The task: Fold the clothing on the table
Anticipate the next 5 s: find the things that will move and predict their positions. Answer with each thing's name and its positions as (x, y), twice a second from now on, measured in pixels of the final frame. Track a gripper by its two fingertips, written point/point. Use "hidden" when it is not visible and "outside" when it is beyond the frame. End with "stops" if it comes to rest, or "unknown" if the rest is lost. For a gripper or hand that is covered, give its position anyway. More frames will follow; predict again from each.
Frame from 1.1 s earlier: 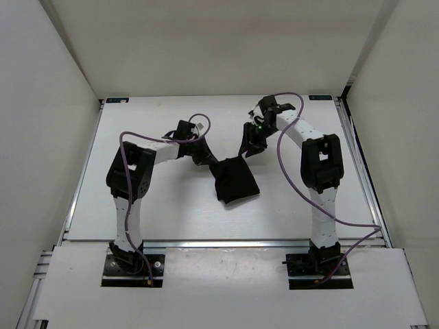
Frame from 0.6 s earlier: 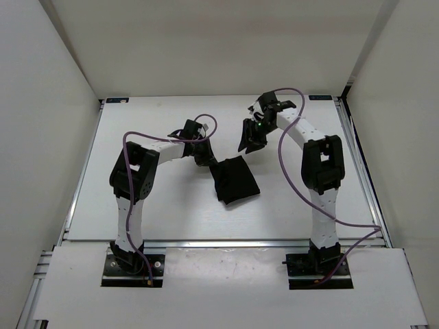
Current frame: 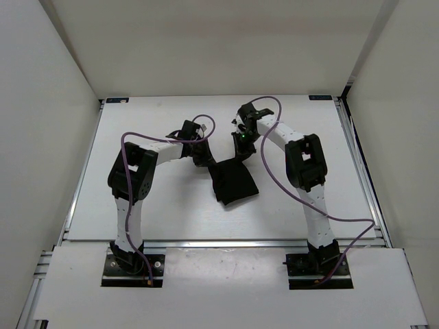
black folded garment: (233, 181) (233, 180) (232, 179) (231, 179) (226, 178) (224, 178) (224, 178) (224, 178) (225, 177) (222, 178) (216, 182)
robot's left gripper: (216, 166)/(216, 166) (215, 165)/(215, 165) (215, 165)/(215, 165) (214, 165)/(214, 165) (204, 154)/(204, 154) (213, 144)/(213, 144) (199, 159)/(207, 155) (203, 164)/(210, 160) (215, 158)/(215, 158) (213, 153)/(213, 153) (196, 171)/(196, 171)
robot's right gripper: (236, 163)/(236, 163) (251, 162)/(251, 162) (243, 158)/(245, 159) (220, 165)/(220, 165) (212, 172)/(212, 172) (261, 155)/(263, 156) (259, 169)/(263, 171) (260, 171)/(264, 173) (257, 176)/(260, 177) (256, 176)/(259, 178) (253, 178)/(257, 180)

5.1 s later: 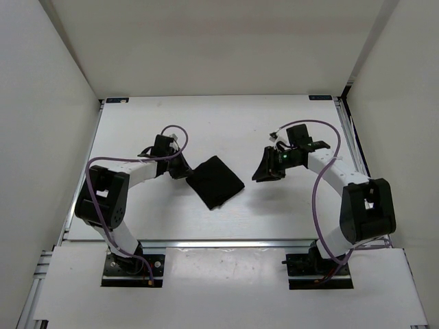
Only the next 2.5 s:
black folded garment: (215, 182) (209, 184) (205, 185) (205, 188) (208, 190) (209, 191)
robot's left gripper: (194, 173)/(194, 173) (186, 181)/(189, 180) (181, 183)/(184, 182) (178, 186)/(185, 183) (179, 162)/(188, 158) (185, 199)/(185, 199)
robot's right gripper: (252, 178)/(256, 180) (231, 169)/(235, 170) (216, 191)/(217, 192) (229, 216)/(229, 216) (241, 181)/(241, 181) (258, 173)/(259, 173)

